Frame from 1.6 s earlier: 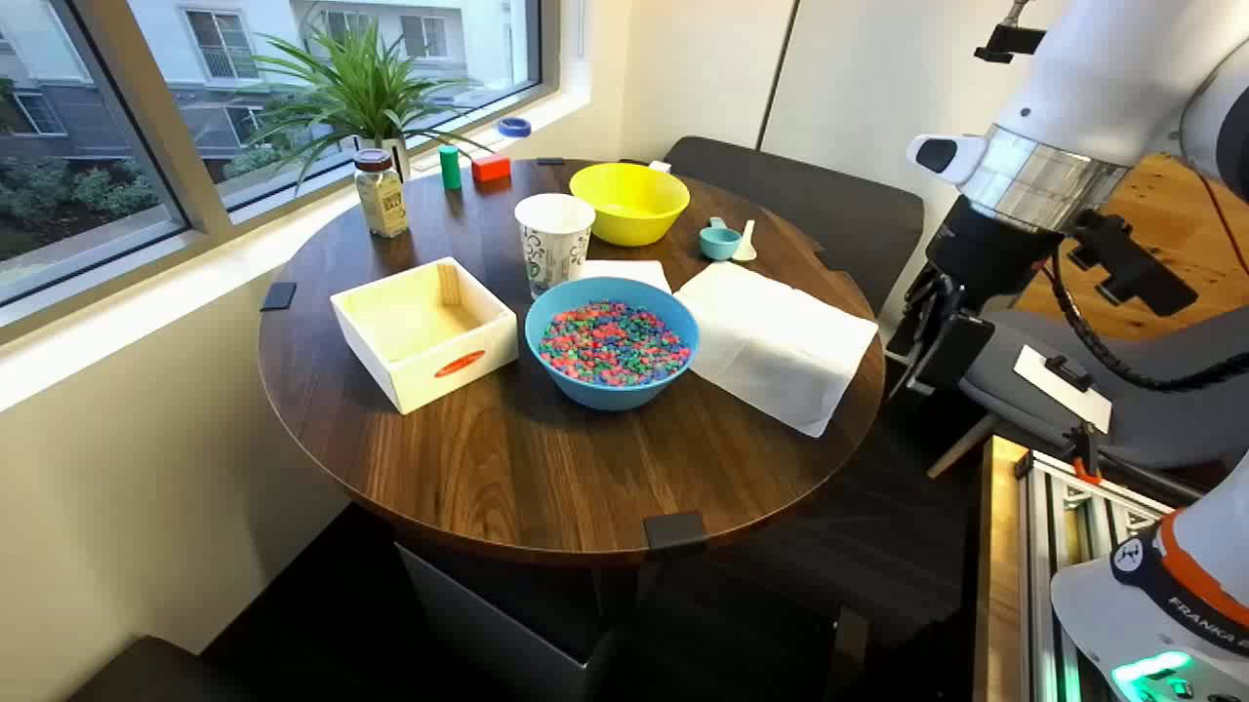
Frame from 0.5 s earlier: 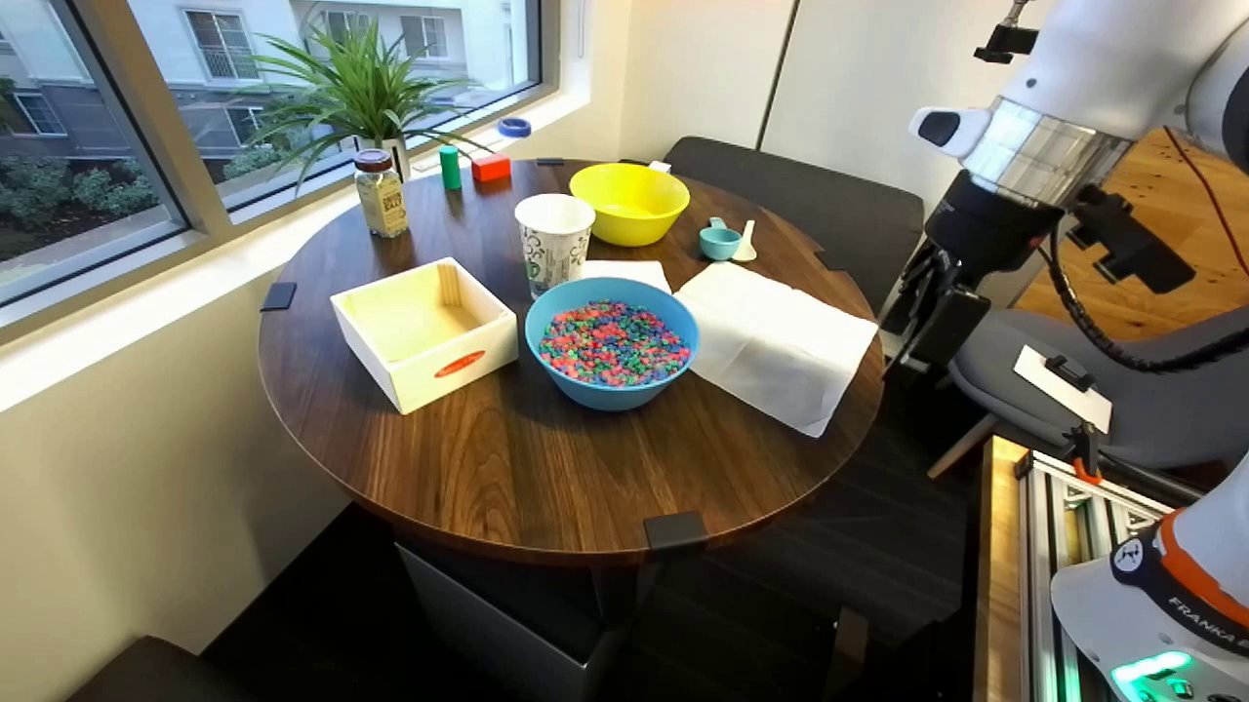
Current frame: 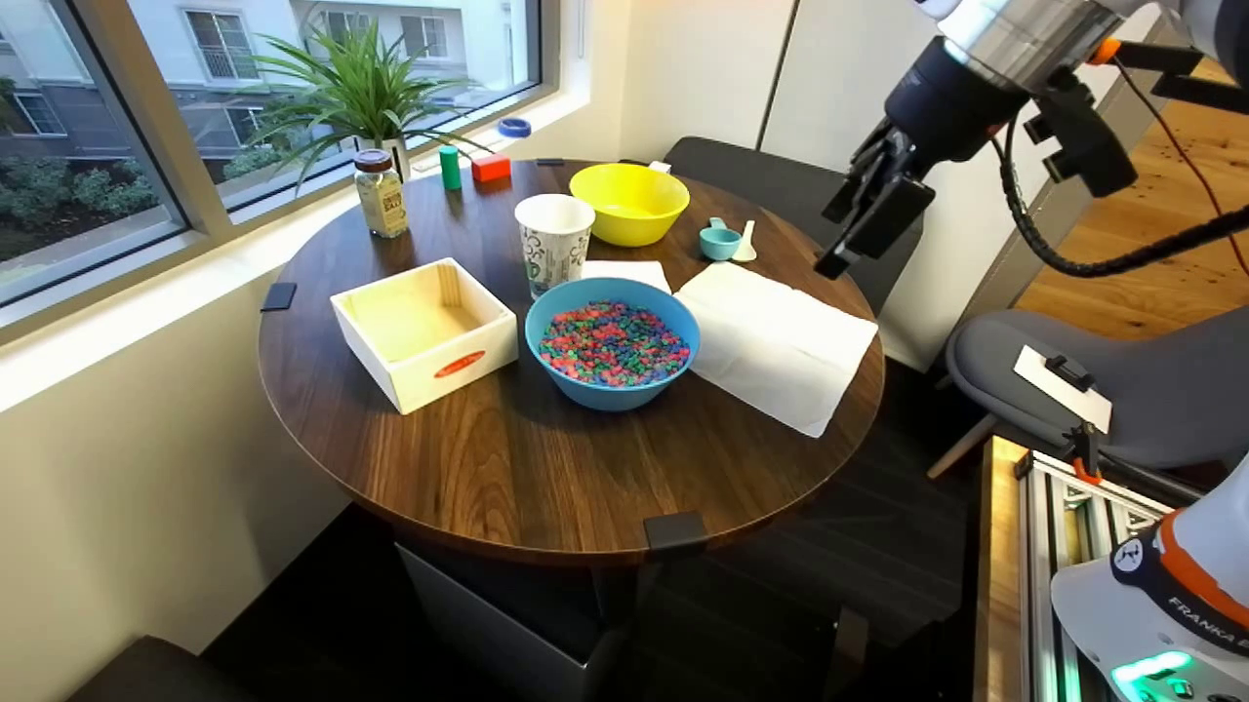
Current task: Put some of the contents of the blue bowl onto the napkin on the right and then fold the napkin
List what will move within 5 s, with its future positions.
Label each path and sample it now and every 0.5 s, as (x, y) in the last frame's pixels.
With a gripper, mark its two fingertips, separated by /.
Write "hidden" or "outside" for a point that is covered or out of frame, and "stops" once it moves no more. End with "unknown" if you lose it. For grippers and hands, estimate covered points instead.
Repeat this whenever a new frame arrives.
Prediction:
gripper: (830, 219)/(825, 272) (782, 211)/(773, 264) (775, 215)/(765, 268) (718, 247)/(699, 299) (667, 271)/(638, 317) (663, 269)/(633, 315) (659, 293)/(626, 337) (645, 314)/(611, 357) (619, 335)/(604, 353) (606, 339)/(602, 345) (600, 306)/(595, 311)

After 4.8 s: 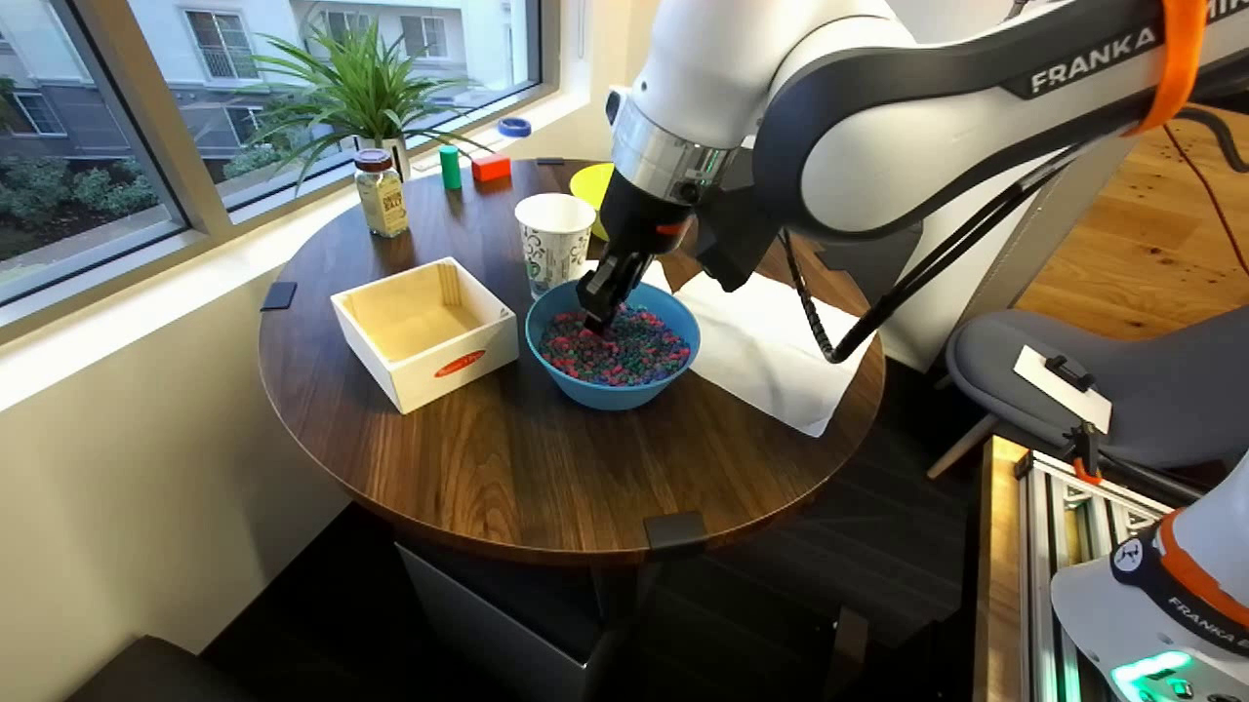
gripper: (600, 322)/(595, 327) (626, 296)/(621, 301) (699, 301)/(695, 307) (739, 290)/(736, 295) (756, 304)/(753, 309) (767, 318)/(764, 323) (764, 309)/(757, 320) (770, 284)/(748, 318) (752, 194)/(721, 236) (684, 220)/(648, 262) (620, 278)/(581, 323)

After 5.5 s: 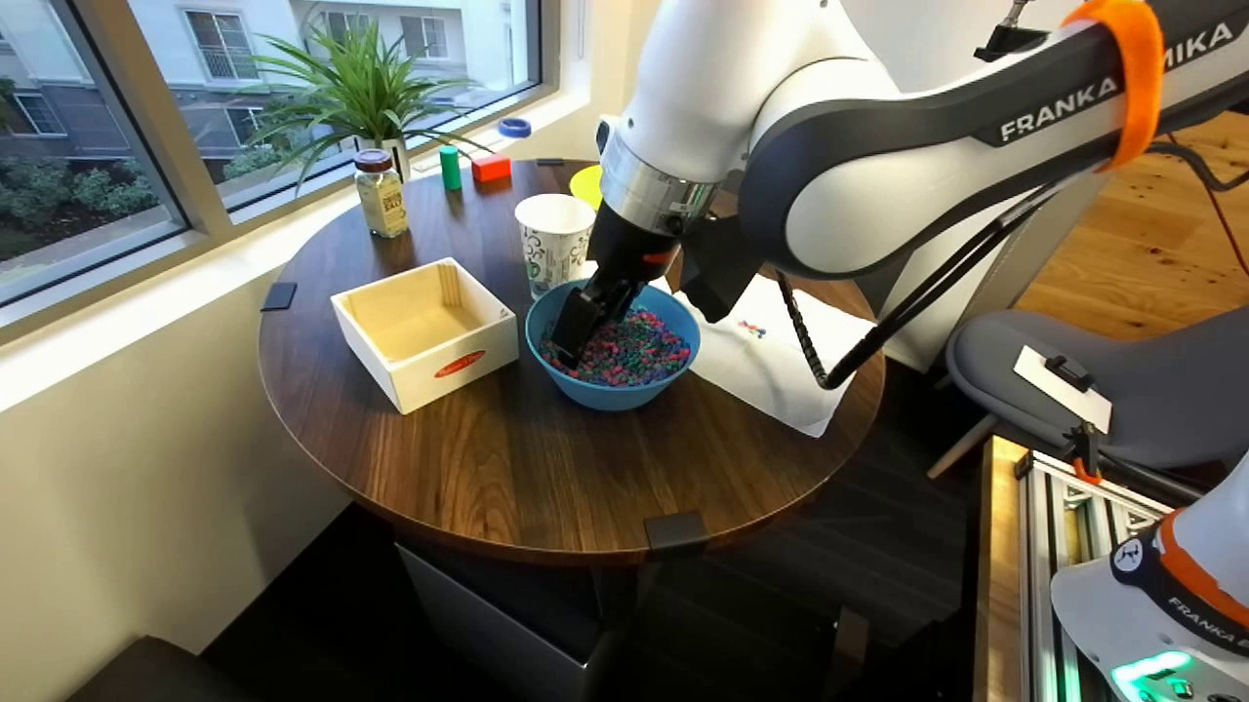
pinch of colorful beads: (586, 351) hidden hidden hidden hidden hidden hidden hidden hidden hidden (761, 333)
gripper: (612, 317)/(570, 361) (605, 333)/(586, 353) (593, 339)/(589, 344) (595, 307)/(591, 312) (642, 291)/(638, 296) (724, 295)/(720, 299) (752, 301)/(749, 306) (757, 310)/(754, 314) (769, 318)/(764, 325) (781, 290)/(760, 323) (775, 228)/(744, 275)

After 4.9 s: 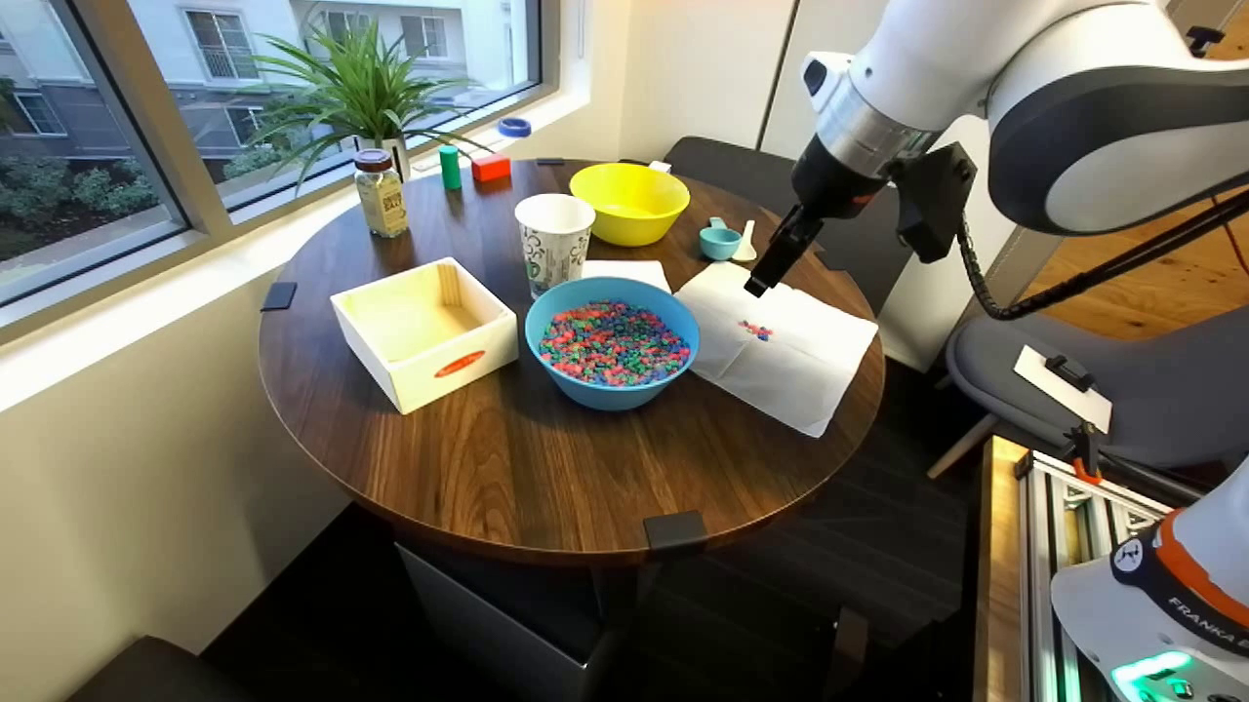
gripper: (782, 243)/(753, 289) (734, 207)/(701, 254) (663, 239)/(627, 284) (622, 289)/(584, 334) (602, 326)/(581, 349) (593, 330)/(588, 335) (614, 293)/(610, 298) (683, 274)/(679, 278) (735, 296)/(731, 300) (754, 310)/(751, 314) (767, 318)/(763, 322)

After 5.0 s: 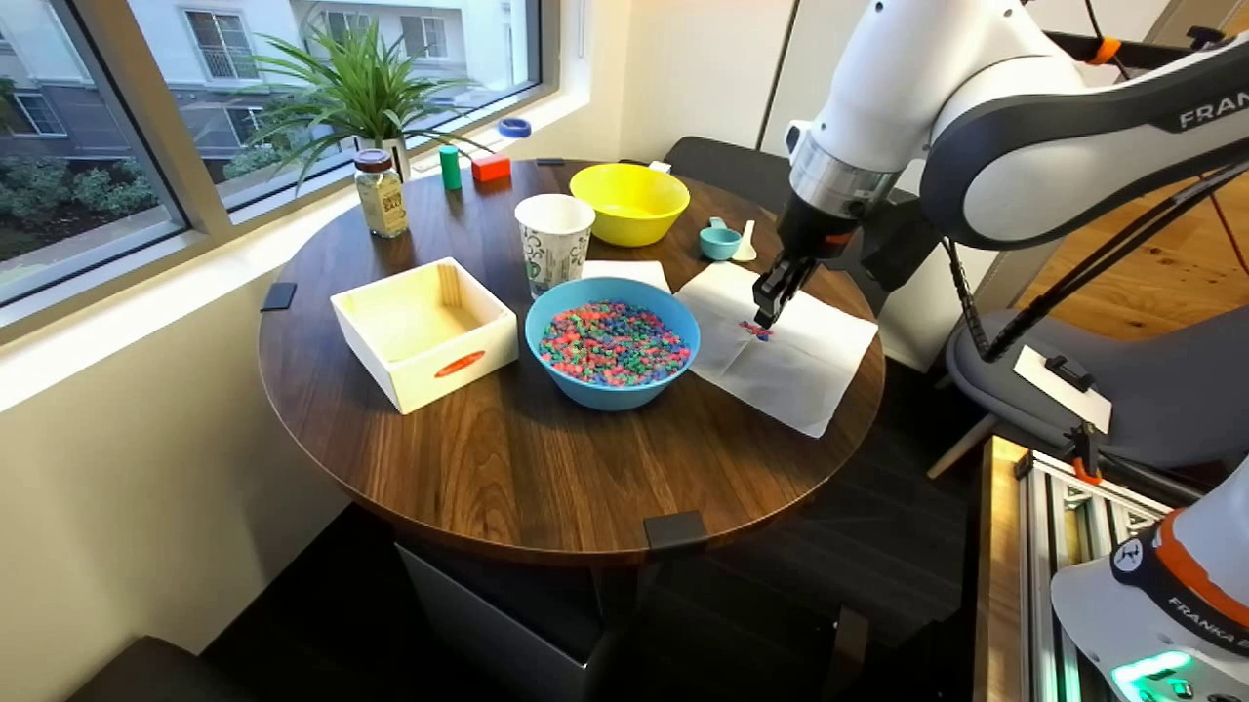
gripper: (767, 318)/(763, 322) (777, 304)/(753, 328) (792, 310)/(759, 352) (816, 329)/(788, 382) (809, 339)/(784, 395) (794, 341)/(766, 396) (777, 347)/(745, 401) (763, 364)/(743, 396) (752, 382)/(751, 383) (749, 382)/(749, 382) (764, 367)/(763, 368)

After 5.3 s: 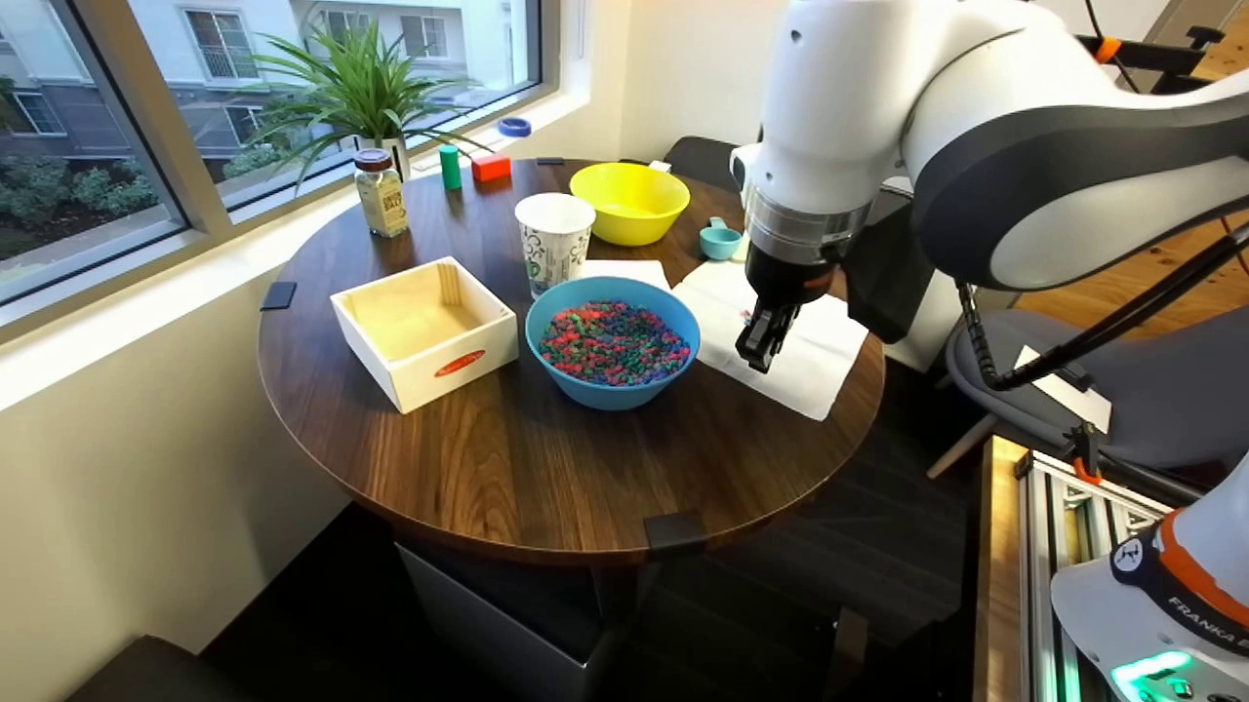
gripper: (769, 347)/(759, 365) (753, 330)/(725, 379) (729, 347)/(706, 387) (712, 367)/(707, 375) (712, 364)/(706, 374) (730, 345)/(708, 388) (742, 339)/(716, 394) (756, 335)/(731, 385) (754, 350)/(739, 377) (747, 356)/(746, 358) (747, 348)/(746, 351)

